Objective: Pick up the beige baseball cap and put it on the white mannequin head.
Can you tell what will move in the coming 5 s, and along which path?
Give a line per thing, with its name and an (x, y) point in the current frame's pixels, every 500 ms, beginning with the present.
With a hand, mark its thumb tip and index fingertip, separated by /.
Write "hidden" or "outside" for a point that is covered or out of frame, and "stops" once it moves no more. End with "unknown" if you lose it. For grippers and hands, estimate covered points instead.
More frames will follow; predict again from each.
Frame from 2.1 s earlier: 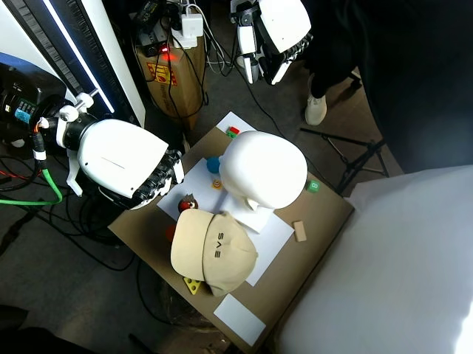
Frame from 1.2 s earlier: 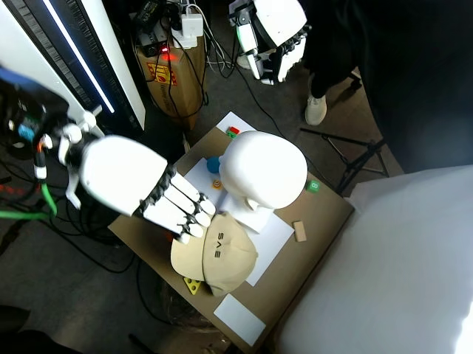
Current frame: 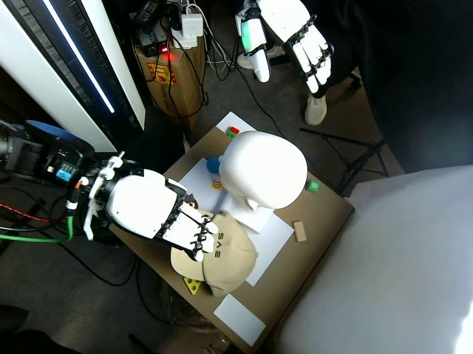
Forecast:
left robot hand: (190, 203)/(215, 229) (191, 207)/(218, 234) (191, 210)/(219, 238) (189, 209)/(217, 241) (189, 208)/(217, 240) (192, 209)/(220, 231) (190, 220)/(218, 231) (189, 225)/(216, 235) (189, 235)/(214, 247) (196, 240)/(217, 248) (200, 242)/(220, 249)
right robot hand: (265, 80)/(314, 91) (260, 86)/(310, 96) (256, 91)/(306, 101) (252, 95)/(301, 106) (248, 98)/(297, 109) (247, 98)/(295, 108) (247, 98)/(297, 108) (248, 98)/(297, 108) (246, 97)/(296, 108) (247, 94)/(297, 105) (243, 97)/(292, 108)

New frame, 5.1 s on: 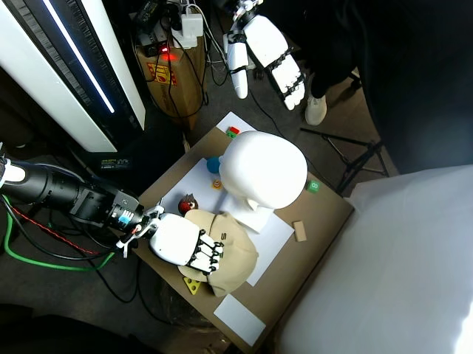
beige baseball cap: (217, 251) (216, 252) (214, 251) (208, 249) (215, 251) (225, 259) (236, 268) (262, 265) (300, 245) (330, 192) (322, 166)
left robot hand: (201, 242)/(221, 249) (202, 243)/(221, 250) (203, 244)/(220, 252) (203, 246)/(212, 250) (214, 249)/(224, 255) (234, 252)/(246, 260) (255, 255)/(270, 264) (287, 247)/(306, 255) (325, 215)/(348, 218) (339, 142)/(360, 131) (312, 112)/(330, 97)

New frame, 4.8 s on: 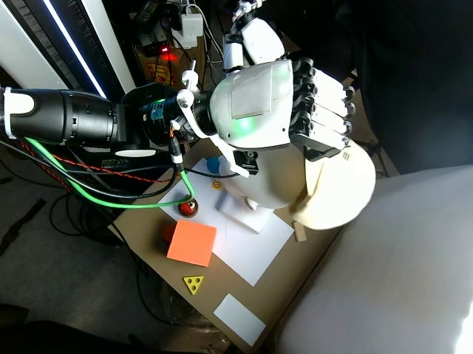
beige baseball cap: (333, 164) (307, 168) (288, 158) (271, 162) (263, 161) (257, 160) (251, 159) (246, 159) stops
left robot hand: (329, 111)/(350, 94) (287, 114)/(302, 100) (255, 108)/(265, 98) (231, 126)/(244, 118) (220, 126)/(231, 117) (213, 129)/(225, 124) (208, 134)/(221, 132) (197, 139)/(217, 149) (174, 135)/(208, 140) (140, 118)/(196, 136) (157, 123)/(198, 139)
right robot hand: (238, 94)/(284, 108) (236, 99)/(282, 113) (239, 108)/(281, 124) (251, 108)/(296, 123) (253, 114)/(299, 129) (253, 113)/(299, 128) (253, 111)/(299, 126) (255, 107)/(301, 121) (267, 92)/(313, 102) (262, 72)/(304, 80) (241, 68)/(277, 71)

